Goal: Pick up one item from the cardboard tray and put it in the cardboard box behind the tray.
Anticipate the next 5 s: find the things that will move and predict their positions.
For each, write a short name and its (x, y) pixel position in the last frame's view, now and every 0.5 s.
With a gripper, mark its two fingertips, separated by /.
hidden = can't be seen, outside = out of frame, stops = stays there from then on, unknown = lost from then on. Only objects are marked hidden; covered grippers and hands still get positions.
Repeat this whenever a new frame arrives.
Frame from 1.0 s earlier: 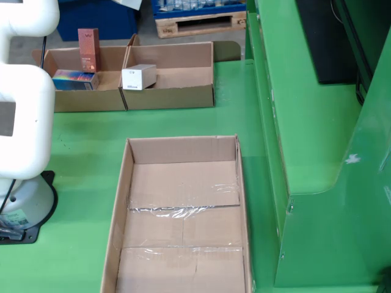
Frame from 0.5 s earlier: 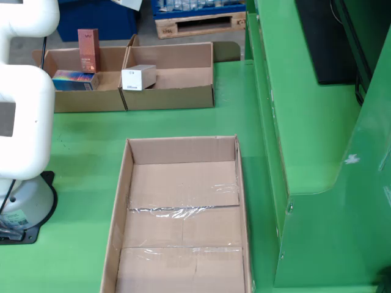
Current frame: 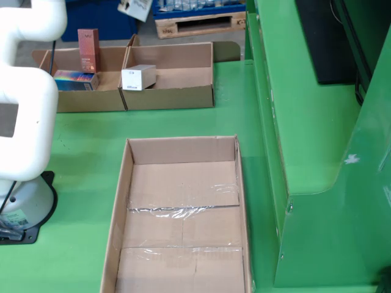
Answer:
white carton with black spots: (137, 3) (178, 39) (178, 48) (178, 56) (175, 61) (171, 60) (171, 60) (173, 65) (175, 73) (176, 79) (177, 81)
robot's right gripper: outside (172, 31)/(182, 37) (183, 66)/(191, 72) (182, 66)/(190, 71) (169, 62)/(179, 65) (169, 62)/(178, 65) (168, 62)/(178, 65) (167, 61)/(179, 65) (160, 59)/(180, 65) (155, 57)/(179, 64) (155, 57)/(179, 64)

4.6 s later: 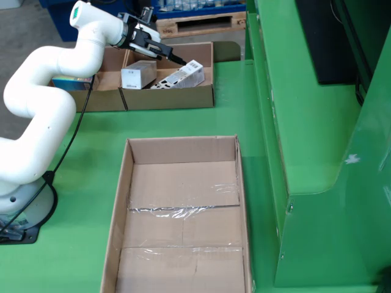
robot's right gripper: (155, 57)/(179, 64) (155, 57)/(179, 64) (155, 57)/(179, 64) (155, 57)/(179, 64) (151, 38)/(177, 44) (144, 19)/(172, 26) outside/(165, 4) outside outside outside/(178, 8) (175, 13)/(200, 31)

